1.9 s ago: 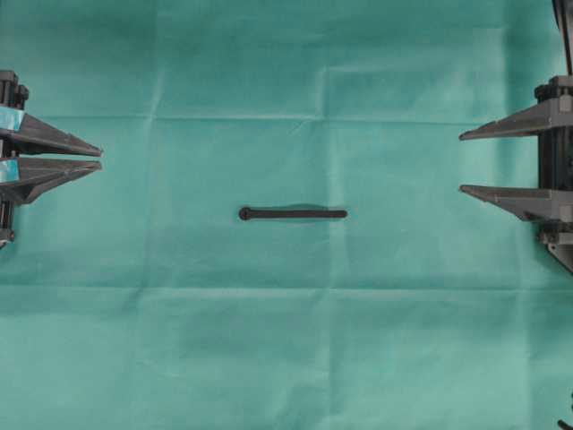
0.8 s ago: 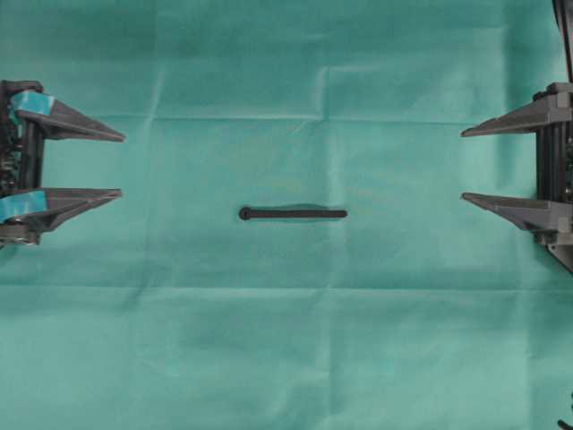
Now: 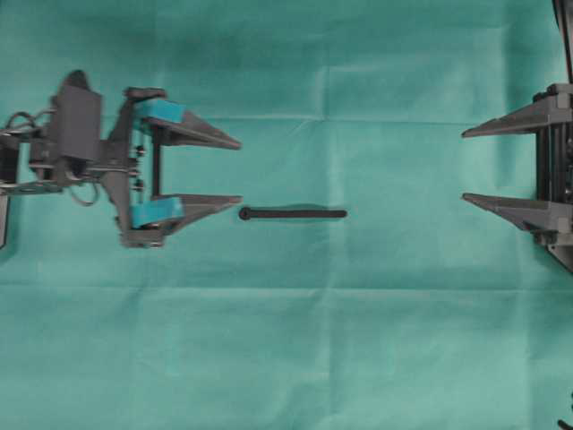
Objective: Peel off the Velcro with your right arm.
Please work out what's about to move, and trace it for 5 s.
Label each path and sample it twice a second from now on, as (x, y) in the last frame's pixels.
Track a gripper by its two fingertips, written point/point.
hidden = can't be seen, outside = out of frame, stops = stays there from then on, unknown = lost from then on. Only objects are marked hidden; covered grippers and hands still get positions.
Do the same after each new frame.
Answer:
black Velcro strap: (293, 213) (293, 213) (293, 213) (293, 213) (293, 213) (293, 213) (293, 213) (292, 211) (290, 208) (297, 204) (299, 198)
robot's left gripper: (248, 143)/(246, 212) (291, 149)/(291, 216) (286, 165)/(286, 227) (288, 174)/(288, 233) (286, 185)/(287, 240) (287, 188)/(288, 239) (287, 192)/(289, 241) (287, 213)/(287, 219) (283, 213)/(283, 218) (290, 208)/(290, 215) (285, 202)/(285, 209)
robot's right gripper: (475, 202)/(471, 134) (477, 205)/(472, 137) (479, 207)/(473, 140) (482, 210)/(476, 142) stops

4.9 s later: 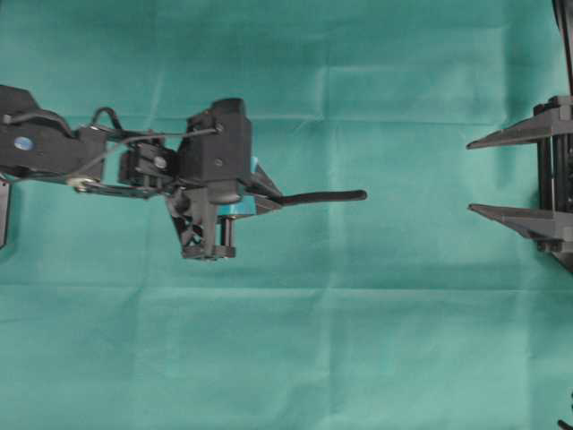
black Velcro strap: (301, 199) (289, 192) (280, 185) (271, 179) (266, 175) (266, 175) (266, 175) (264, 173) (263, 172) (263, 170) (261, 166)
robot's left gripper: (289, 204)/(288, 211) (273, 197)/(273, 205) (261, 188)/(262, 195) (252, 186)/(253, 192) (249, 187)/(249, 193) (249, 187)/(250, 192) (248, 187)/(249, 192) (248, 184)/(249, 190) (247, 183)/(248, 189) (244, 181)/(245, 187) (244, 177)/(245, 182)
robot's right gripper: (482, 213)/(476, 146) (483, 216)/(477, 148) (445, 223)/(442, 157) (387, 204)/(388, 144) (355, 189)/(357, 133) (338, 189)/(339, 134) (333, 190)/(333, 136) (332, 189)/(333, 135) (332, 190)/(333, 136) (329, 191)/(329, 138) (329, 183)/(329, 146)

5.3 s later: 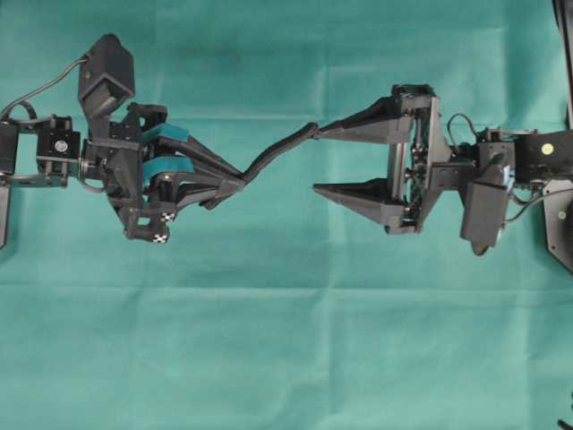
robot's right gripper: (323, 182)/(323, 148) (319, 180)/(319, 146) (319, 173)/(320, 139) (314, 168)/(315, 135) (316, 139)/(316, 138) (316, 137)/(316, 137) (316, 145)/(316, 145) (307, 166)/(307, 166) (289, 174)/(289, 174) (273, 184)/(273, 184) (264, 200)/(264, 200)

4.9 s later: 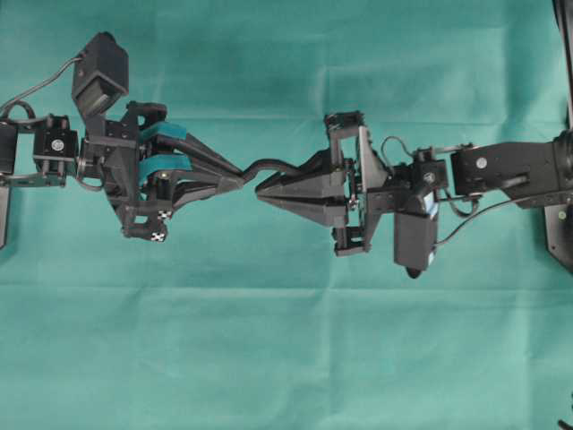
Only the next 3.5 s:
black Velcro strap: (259, 171) (255, 177) (254, 183) (252, 184) (247, 176) (245, 172) (244, 172) (240, 173)
robot's left gripper: (245, 171)/(246, 176) (244, 171)/(245, 176) (245, 169)/(245, 174) (244, 166)/(245, 172) (240, 163)/(241, 169) stops
robot's right gripper: (267, 197)/(267, 197) (255, 210)/(255, 210) (251, 223)/(251, 223) (246, 229)/(246, 229) (236, 210)/(236, 210) (228, 201)/(228, 201) (223, 204)/(223, 204) (215, 207)/(215, 207)

